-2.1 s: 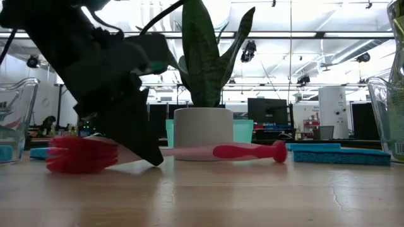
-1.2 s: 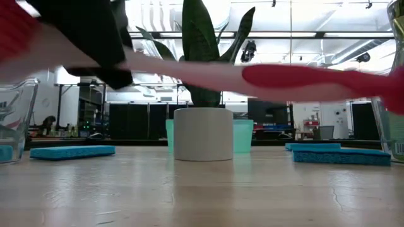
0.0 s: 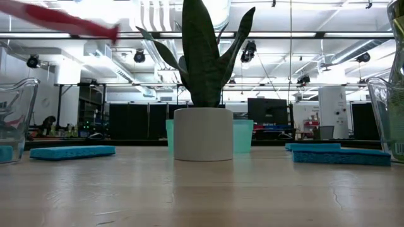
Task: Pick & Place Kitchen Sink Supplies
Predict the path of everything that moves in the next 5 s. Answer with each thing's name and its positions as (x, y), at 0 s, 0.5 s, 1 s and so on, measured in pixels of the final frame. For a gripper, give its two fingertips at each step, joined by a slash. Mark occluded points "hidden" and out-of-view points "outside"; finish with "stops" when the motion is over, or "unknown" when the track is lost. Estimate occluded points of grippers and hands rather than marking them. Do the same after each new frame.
red and pink dish brush: (54, 19) (41, 36) (29, 53) hidden hidden (14, 88) (24, 90) (31, 110) (32, 123) stops
clear plastic bin: (16, 120) (13, 119) (10, 118) (8, 116) (7, 114) (14, 120) (27, 122) (34, 123) stops

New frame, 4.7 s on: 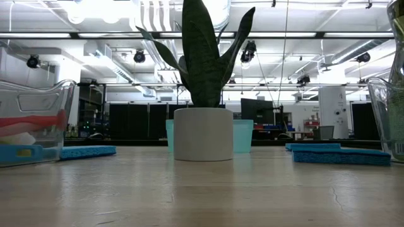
blue sponge: hidden hidden (1, 177) (16, 139) (42, 77) (88, 14) hidden (182, 33) hidden hidden hidden
robot's left gripper: outside outside outside outside outside outside outside outside (201, 46)/(201, 46) (207, 99)/(207, 99) (208, 119)/(208, 119)

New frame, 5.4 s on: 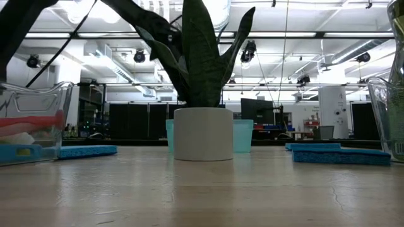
blue sponge: (76, 152) (76, 152) (76, 152) (76, 152) (76, 152) (76, 152) (76, 152) (81, 144) (91, 122) (139, 90) (184, 87)
robot's left gripper: (208, 118)/(208, 119) (164, 86)/(164, 85) (116, 97)/(114, 95) (110, 125)/(103, 123) (112, 135)/(103, 134) (120, 127)/(114, 126) (118, 137)/(123, 135) (113, 149)/(116, 149) (128, 133)/(128, 133) (156, 87)/(156, 87) (204, 61)/(204, 61)

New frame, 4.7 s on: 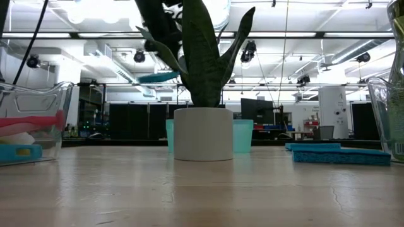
blue sponge: (162, 77) (198, 93) hidden hidden hidden hidden hidden hidden hidden hidden hidden
robot's left gripper: (173, 72)/(173, 72) (210, 72)/(210, 72) (217, 104)/(217, 104) (222, 111)/(222, 111) (219, 107)/(222, 106) (207, 58)/(207, 58) (168, 26)/(168, 26) (125, 24)/(125, 24) (98, 23)/(98, 23) (86, 26)/(86, 26) (82, 41)/(81, 41)

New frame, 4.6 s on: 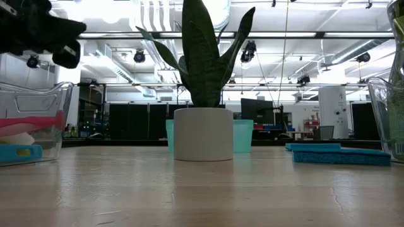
blue sponge: (313, 148) (313, 148) (313, 148) (313, 148) (313, 148) (313, 148) (313, 148) (311, 148) (309, 148) (306, 147) (304, 147)
robot's left gripper: (84, 31)/(84, 31) (82, 41)/(81, 41) stops
robot's right gripper: outside (240, 1)/(241, 2) (240, 4)/(241, 6) (262, 18)/(263, 19) (283, 63)/(284, 64) (283, 98)/(283, 96) (309, 131)/(307, 126) (320, 147)/(318, 142) (315, 150)/(314, 146) (311, 149)/(311, 148) (304, 137)/(304, 137)

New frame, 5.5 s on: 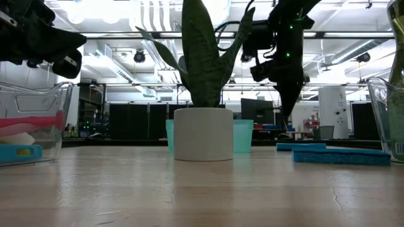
blue sponge: (301, 147) (301, 147) (301, 147) (300, 147) (294, 140) (273, 123) (236, 104) (215, 93) hidden hidden hidden
robot's right gripper: (288, 116)/(288, 116) (296, 135)/(296, 133) (300, 144)/(298, 138) (303, 151)/(302, 145) (297, 146)/(297, 146) (271, 117)/(271, 117) (223, 81)/(223, 81) (207, 100)/(208, 100) (207, 123)/(208, 123) (211, 108)/(215, 106) (239, 78)/(241, 84)

